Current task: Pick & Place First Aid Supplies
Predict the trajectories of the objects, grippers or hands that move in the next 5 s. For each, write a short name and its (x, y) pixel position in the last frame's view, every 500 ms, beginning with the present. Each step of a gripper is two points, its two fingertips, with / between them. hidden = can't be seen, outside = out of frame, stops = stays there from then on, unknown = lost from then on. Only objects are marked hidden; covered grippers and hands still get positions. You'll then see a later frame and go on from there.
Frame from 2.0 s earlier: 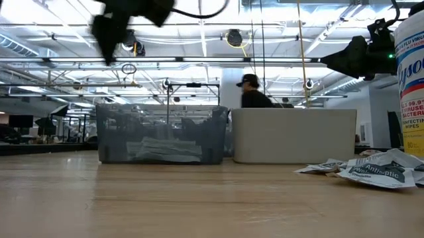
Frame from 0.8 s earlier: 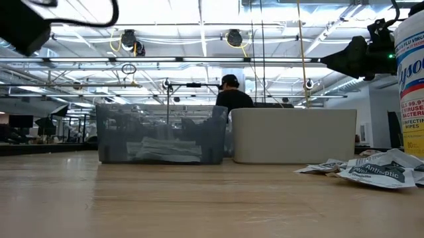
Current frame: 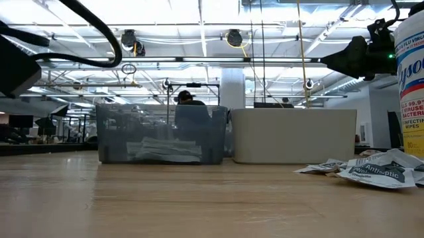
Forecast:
robot's left gripper: outside outside outside outside outside outside (46, 72)/(46, 72) (161, 91)/(161, 91) (206, 114)/(206, 114) (204, 133)/(205, 133) (200, 126)/(209, 125)

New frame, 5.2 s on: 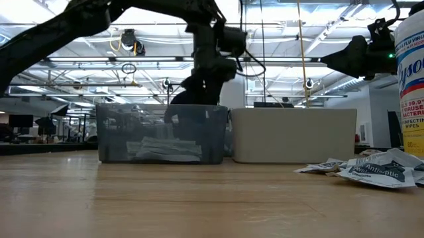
robot's left gripper: (200, 113)/(213, 109) (189, 93)/(209, 83) (106, 75)/(122, 57) outside outside outside outside outside outside outside outside

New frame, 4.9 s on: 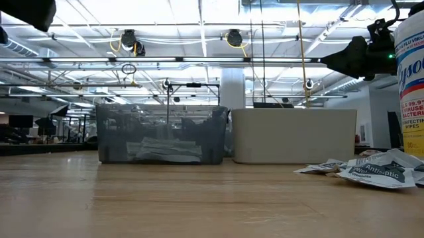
blue and white packet: hidden hidden (111, 67) (181, 90) hidden hidden hidden hidden hidden hidden hidden
robot's left gripper: outside outside (120, 62)/(120, 62) (185, 82)/(185, 82) (211, 110)/(211, 110) (215, 119)/(219, 119) (206, 120)/(221, 116) (192, 90)/(209, 82) (134, 75)/(149, 62) outside outside

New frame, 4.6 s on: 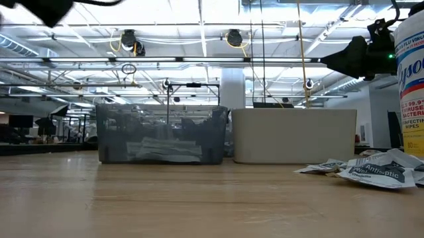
small white packet: hidden hidden hidden hidden hidden hidden hidden hidden hidden (174, 80) (201, 107)
robot's left gripper: outside outside outside outside outside outside outside outside (90, 64)/(90, 64) (186, 80)/(186, 80) (209, 114)/(209, 114)

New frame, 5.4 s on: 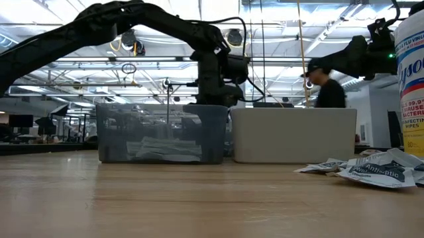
robot's left gripper: (211, 135)/(211, 135) (211, 134)/(220, 132) (203, 112)/(219, 105) (191, 100)/(209, 92) (135, 86)/(151, 71) (7, 77)/(7, 59) outside outside outside outside outside

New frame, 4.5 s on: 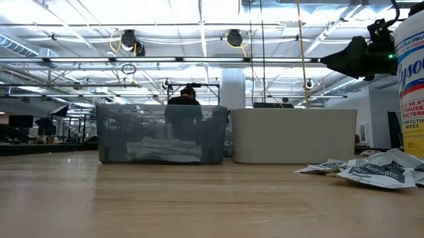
small white packet: hidden hidden hidden hidden (90, 48) (183, 82) hidden hidden hidden hidden hidden
robot's left gripper: outside outside outside outside (93, 62)/(93, 62) (182, 87)/(182, 87) (194, 117)/(194, 117) (209, 134)/(210, 134) (203, 126)/(216, 124) (194, 98)/(217, 89) (152, 86)/(180, 71)

